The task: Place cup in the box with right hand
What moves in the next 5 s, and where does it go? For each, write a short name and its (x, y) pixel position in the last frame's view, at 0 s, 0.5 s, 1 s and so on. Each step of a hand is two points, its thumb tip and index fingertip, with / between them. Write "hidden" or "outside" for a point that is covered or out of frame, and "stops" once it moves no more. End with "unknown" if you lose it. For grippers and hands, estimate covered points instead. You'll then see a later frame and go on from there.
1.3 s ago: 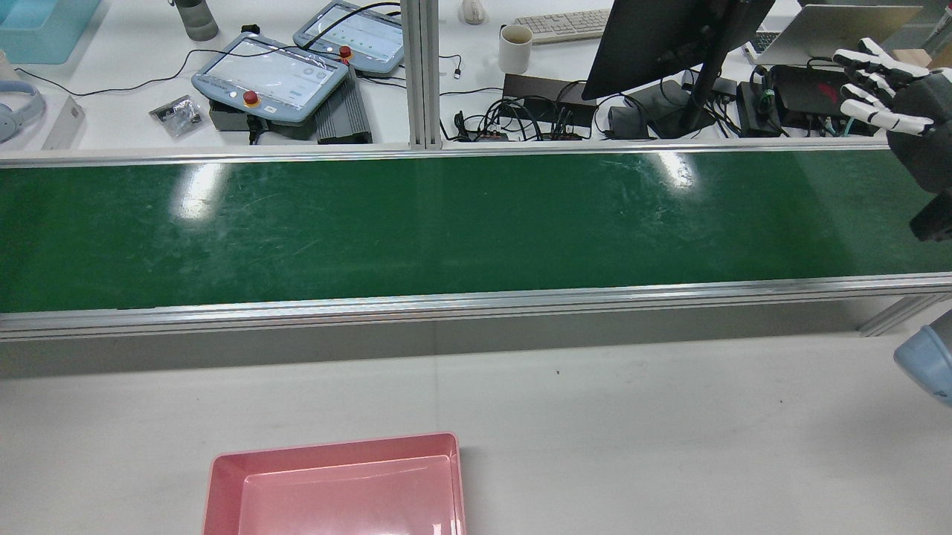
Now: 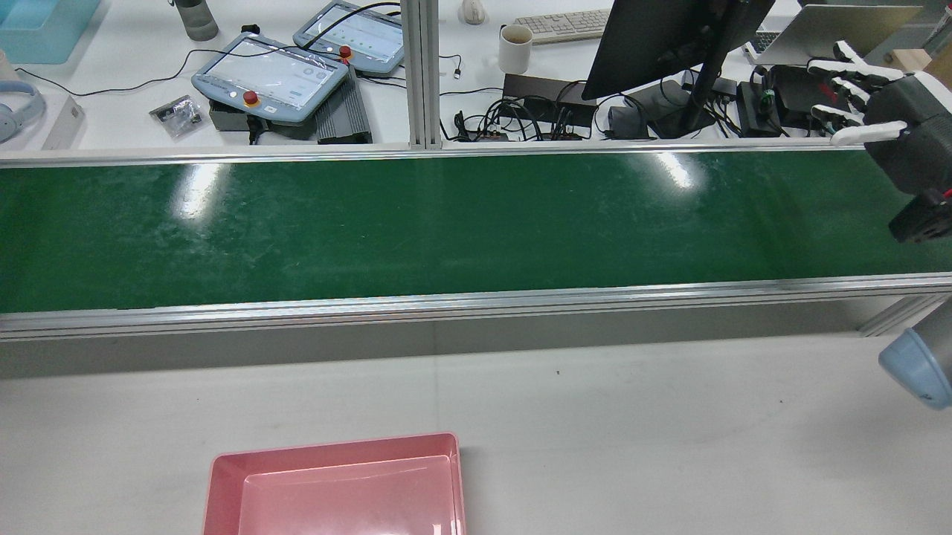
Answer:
light blue plastic cup: hidden hidden hidden hidden hidden hidden (71, 202) (112, 201) (154, 200) (194, 199) (235, 198)
right five-fingered robot hand: (833, 138)/(809, 64) (835, 132)/(807, 65) (836, 126)/(805, 66) (837, 121)/(803, 68) (833, 126)/(800, 73) (830, 130)/(798, 79) (827, 137)/(797, 82) (827, 154)/(801, 78) (826, 165)/(803, 74) stops

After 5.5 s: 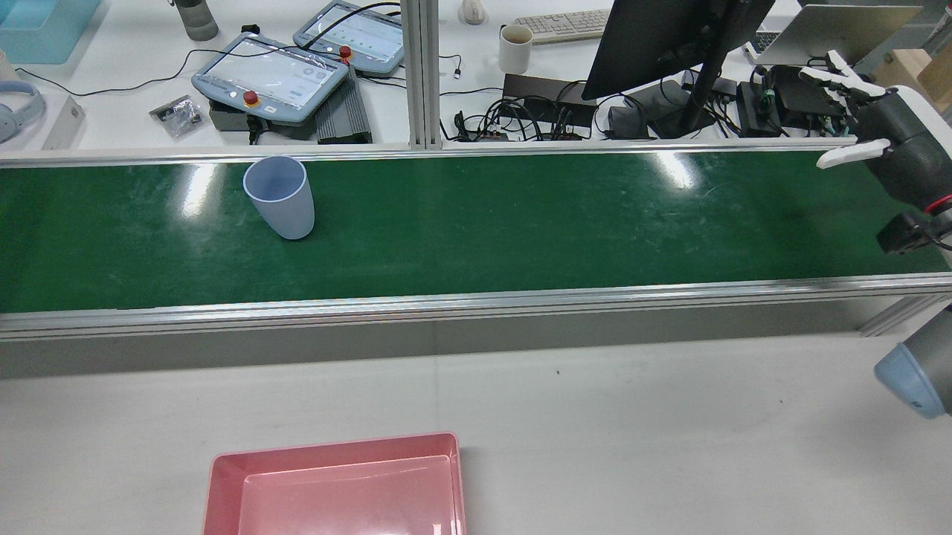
light blue plastic cup: (280, 196) (317, 195) (354, 193) (392, 192) (431, 192) (467, 191) (503, 190) (539, 188) (573, 187) (609, 186) (645, 186)
right five-fingered robot hand: (818, 163)/(800, 71) (812, 168)/(794, 75) (810, 171)/(789, 85) (797, 174)/(779, 91) (785, 177)/(769, 96) (776, 181)/(761, 100) (765, 186)/(749, 108) (753, 193)/(734, 115) (744, 198)/(724, 122) (737, 204)/(719, 130) (732, 209)/(716, 133)

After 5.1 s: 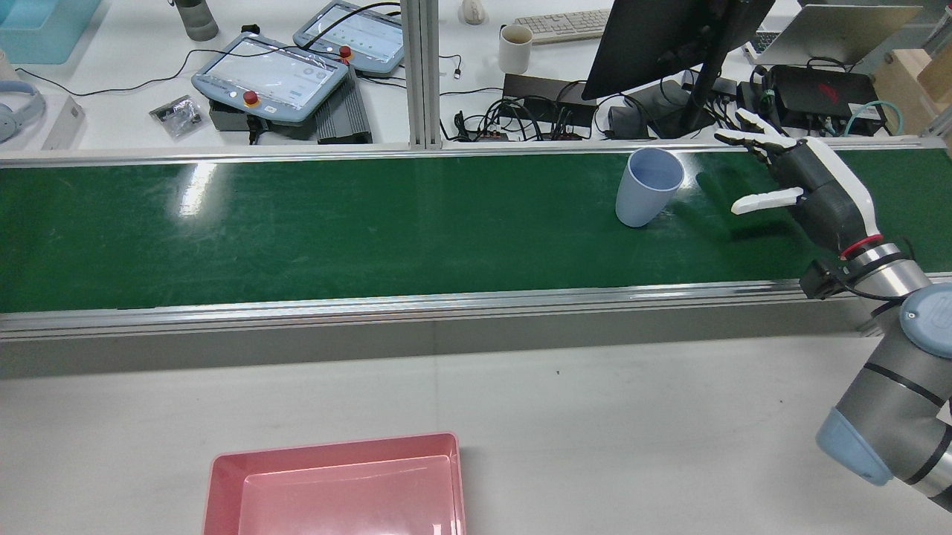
light blue plastic cup: (649, 186) (684, 185) (719, 184) (739, 180) (743, 173) (663, 223) (575, 278) (489, 333) (453, 402) (418, 472) (414, 485)
right five-fingered robot hand: (732, 210)/(716, 134) (729, 211)/(712, 137) (726, 215)/(707, 139) (716, 194)/(707, 141) (715, 185)/(704, 143) (637, 248)/(619, 197) (551, 318)/(526, 256) (467, 388)/(435, 315) (452, 457)/(394, 368) (436, 525)/(352, 422) (437, 534)/(345, 440)

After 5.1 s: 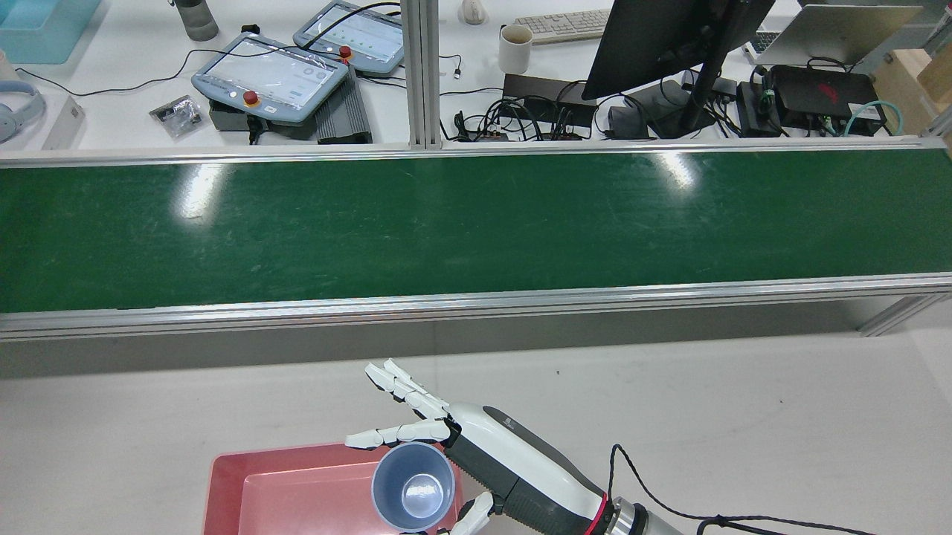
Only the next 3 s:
light blue plastic cup: (414, 486) (415, 487) hidden (427, 530) stops
right five-fingered robot hand: (437, 534)/(345, 441) (439, 534)/(347, 444) (442, 534)/(346, 434) (440, 513)/(370, 370) (566, 328)/(528, 231) (737, 197)/(723, 140) (830, 158)/(829, 105)

